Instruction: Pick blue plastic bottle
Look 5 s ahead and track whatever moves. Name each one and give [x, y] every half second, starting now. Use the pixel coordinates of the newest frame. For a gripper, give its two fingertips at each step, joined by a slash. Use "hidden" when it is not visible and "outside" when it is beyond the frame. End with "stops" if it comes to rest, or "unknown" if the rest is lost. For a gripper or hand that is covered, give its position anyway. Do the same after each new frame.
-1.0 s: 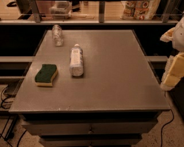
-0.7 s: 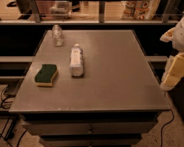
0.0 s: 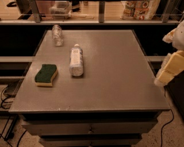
robot gripper: [158, 83]/[164, 40] [144, 75]/[159, 42] [135, 69]/[155, 41] [116, 72]/[138, 43] [93, 71]/[118, 42] [78, 68]/[106, 41] [76, 65]/[106, 41] [70, 57]/[102, 41] [64, 51]/[99, 43] [58, 52]/[93, 45] [60, 54]/[89, 48]

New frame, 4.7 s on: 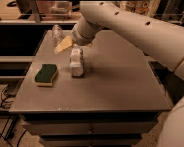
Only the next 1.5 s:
robot gripper: [56, 52]/[91, 46] [61, 55]/[88, 50] [66, 58]/[86, 54] [70, 61]/[84, 57]

